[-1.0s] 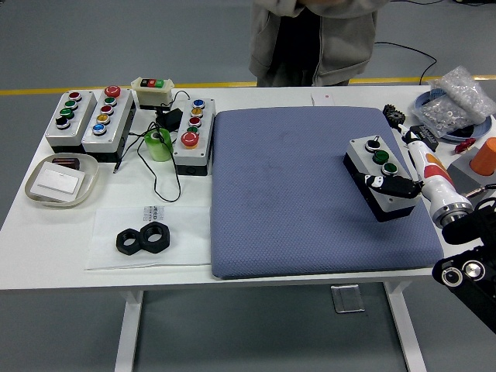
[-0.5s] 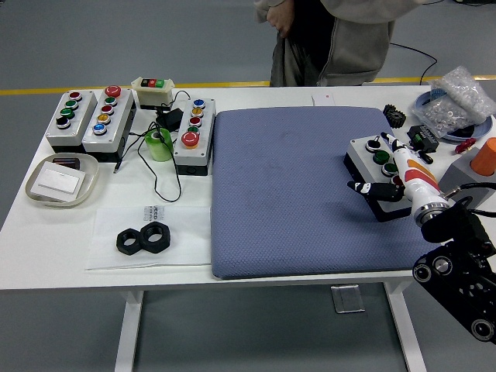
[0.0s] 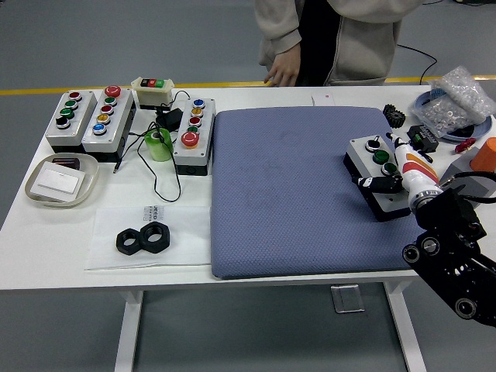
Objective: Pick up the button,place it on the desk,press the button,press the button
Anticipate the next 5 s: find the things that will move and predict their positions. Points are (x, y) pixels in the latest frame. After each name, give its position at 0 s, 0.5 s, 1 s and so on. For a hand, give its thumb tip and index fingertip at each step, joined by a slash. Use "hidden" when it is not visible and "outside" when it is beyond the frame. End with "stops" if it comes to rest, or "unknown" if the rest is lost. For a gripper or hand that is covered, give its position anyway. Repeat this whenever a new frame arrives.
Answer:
grey four-button control box: (381, 178) (381, 178) (383, 178) (381, 177) (360, 178) (309, 205) (305, 212) (307, 219) (310, 215) stops
five-fingered robot hand: (353, 180)/(387, 135) (360, 177)/(395, 136) (361, 180)/(392, 148) (364, 182)/(389, 150) (348, 191)/(360, 149) (311, 225)/(295, 177) (305, 231)/(288, 184) (309, 236)/(291, 192) (315, 235)/(290, 180) (331, 205)/(319, 136) (359, 199)/(340, 174)
person's hand: (295, 84)/(288, 91) (403, 13)/(398, 26) outside outside outside outside outside outside outside outside outside

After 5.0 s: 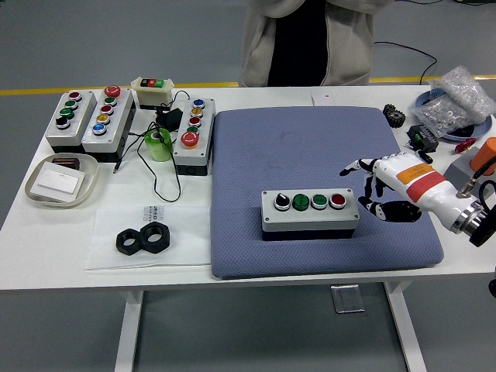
five-fingered robot hand: (359, 199)/(340, 174) (356, 210)/(339, 190) (355, 216)/(340, 199) (352, 206)/(335, 191) (338, 207)/(320, 195) (335, 213)/(319, 199) (337, 208)/(319, 196) (358, 158)/(353, 124) (403, 124)/(421, 76) (445, 115)/(468, 88) (451, 138)/(473, 107)

